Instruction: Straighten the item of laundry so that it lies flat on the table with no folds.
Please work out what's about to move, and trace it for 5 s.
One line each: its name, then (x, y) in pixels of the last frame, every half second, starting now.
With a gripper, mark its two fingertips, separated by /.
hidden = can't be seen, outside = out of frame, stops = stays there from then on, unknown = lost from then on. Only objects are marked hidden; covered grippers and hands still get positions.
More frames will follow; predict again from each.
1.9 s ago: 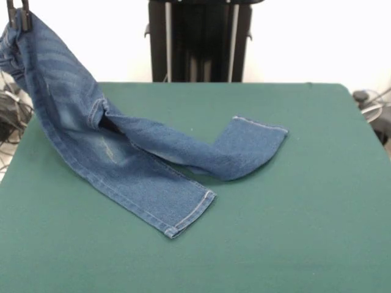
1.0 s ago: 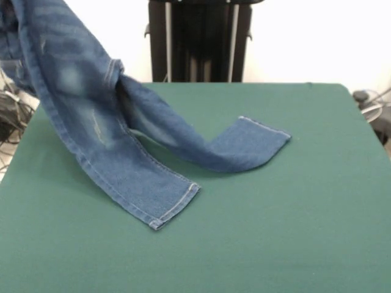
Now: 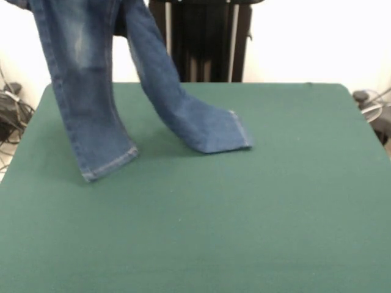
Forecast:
blue denim jeans: (101, 49) (68, 18) (46, 5) (43, 5) (42, 21) (42, 49) (67, 73) (117, 88) (153, 97) (166, 101) (174, 103)

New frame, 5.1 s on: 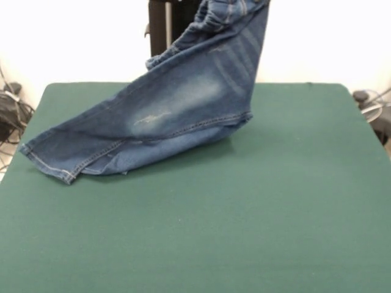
blue denim jeans: (176, 104) (174, 104) (174, 107) (199, 116) (200, 115) (200, 114) (204, 114) stops
robot gripper: outside (253, 5)/(261, 10) (256, 15)/(260, 20) (291, 54)/(294, 58) (282, 53)/(285, 57) (279, 51)/(283, 55) (277, 45)/(279, 55) (274, 44)/(275, 56) (231, 48)/(233, 61) (151, 62)/(161, 74) (122, 84)/(142, 90)

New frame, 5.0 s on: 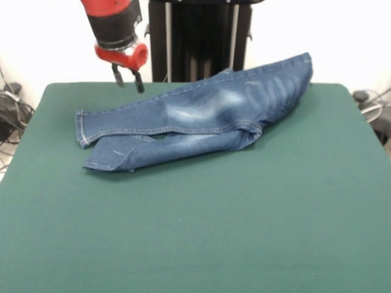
blue denim jeans: (205, 114) (205, 114) (205, 114) (205, 114) (205, 114) (205, 113) (206, 112) (208, 109) (205, 103) (206, 99) (222, 106)
robot gripper: (121, 86)/(141, 92) (121, 111)/(142, 117) (121, 115)/(142, 121) (121, 116)/(141, 121) (125, 117)/(134, 120) (125, 116)/(134, 119) (128, 109)/(136, 113) (133, 95)/(143, 98) (130, 79)/(140, 83) (140, 54)/(152, 59) (201, 47)/(214, 51)

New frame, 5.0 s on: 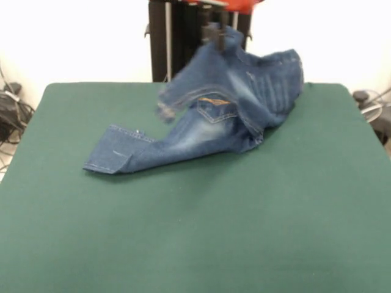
blue denim jeans: (224, 107) (235, 116) (250, 113) (245, 114) (239, 118) (266, 153) stops
robot gripper: (208, 46)/(221, 51) (311, 41)/(326, 46) (385, 34)/(390, 40) (350, 45)/(364, 50) (315, 53)/(340, 61) (305, 51)/(345, 66) (299, 68)/(341, 81) (245, 116)/(290, 125) (123, 120)/(159, 126) (85, 125)/(118, 128) (104, 138)/(136, 137)

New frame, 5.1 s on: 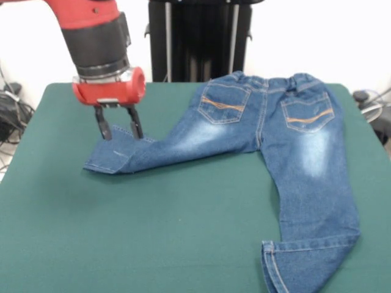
robot gripper: (108, 139)/(139, 138) (113, 149)/(143, 147) (121, 153)/(149, 150) (125, 154)/(154, 151) (131, 146)/(162, 141) (129, 143)/(160, 138) (128, 143)/(160, 138) (133, 150)/(164, 146) (135, 157)/(164, 156) (130, 156)/(159, 157) (132, 153)/(151, 155)

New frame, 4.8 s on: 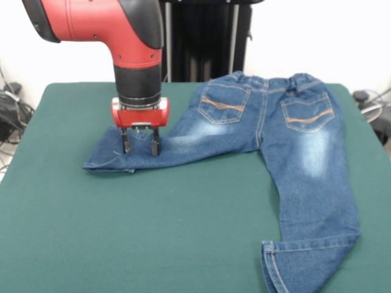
blue denim jeans: (266, 153) (266, 153) (265, 153) (265, 153) (261, 152) (244, 150) (229, 144) (225, 142) (227, 143) (235, 153) (238, 159)
robot gripper: (127, 153)/(156, 156) (136, 153)/(145, 155) (132, 153)/(141, 155) (130, 152)/(140, 154) (132, 136)/(142, 138) (109, 96)/(119, 99) (99, 72)/(110, 75) (106, 62)/(117, 65) (115, 62)/(126, 65) (108, 63)/(136, 69) (104, 64)/(141, 71)

